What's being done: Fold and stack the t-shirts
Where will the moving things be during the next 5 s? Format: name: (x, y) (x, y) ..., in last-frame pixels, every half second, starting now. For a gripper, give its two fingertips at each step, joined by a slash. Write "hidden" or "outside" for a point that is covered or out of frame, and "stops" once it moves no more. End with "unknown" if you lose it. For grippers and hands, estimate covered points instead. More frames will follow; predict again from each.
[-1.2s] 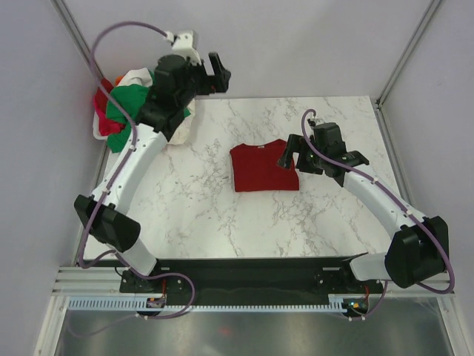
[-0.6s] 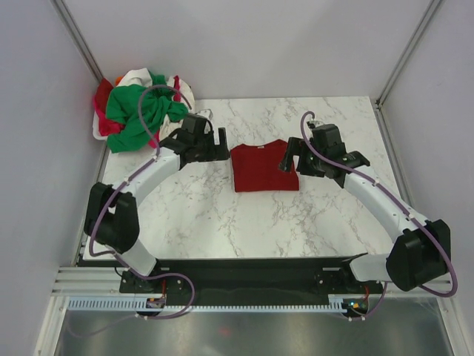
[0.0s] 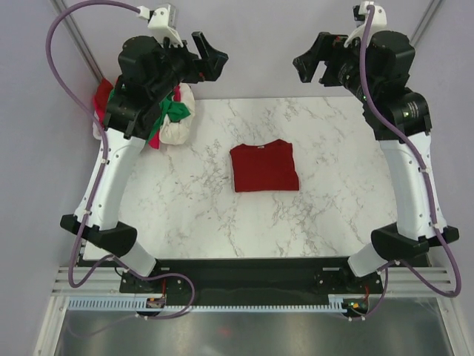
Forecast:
folded dark red t-shirt: (264, 167) (264, 167) (264, 167) (265, 167) (265, 168) (265, 168) (265, 168) (266, 167) (269, 164) (300, 143) (328, 125)
robot's left gripper: (199, 55)/(227, 55) (209, 158)/(231, 158) (227, 185)/(239, 184) (249, 179)/(256, 178) (246, 179)/(253, 178) (229, 143)/(248, 143) (193, 156)/(217, 159) (186, 162)/(211, 165) (186, 163)/(211, 167) (189, 166)/(214, 169) (191, 167)/(215, 171)
robot's right gripper: (295, 60)/(324, 60) (294, 160)/(316, 164) (282, 175)/(293, 177) (277, 177)/(281, 178) (282, 177)/(288, 179) (287, 145)/(306, 149) (292, 180)/(311, 185) (290, 184)/(303, 188) (303, 175)/(303, 175) (332, 139)/(332, 139) (374, 144)/(374, 144)

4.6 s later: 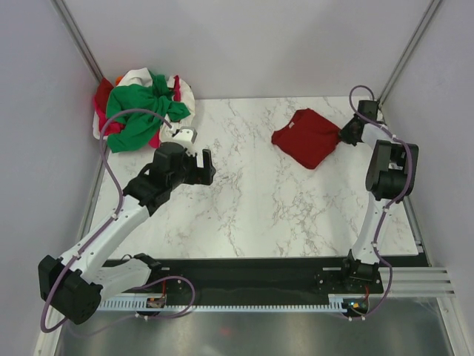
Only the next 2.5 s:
folded dark red t-shirt: (307, 138) (333, 122) (340, 117) (349, 123) stops
robot's left gripper: (189, 166)/(214, 170) (192, 168)/(216, 171) (195, 169)/(218, 173) (195, 169)/(218, 173) (195, 169)/(218, 173) (175, 164)/(201, 165)
robot's right gripper: (342, 139)/(342, 139) (372, 138)/(372, 138) (366, 130)/(370, 135) (380, 146)/(385, 151) (376, 129)/(391, 145) (279, 140)/(299, 143)

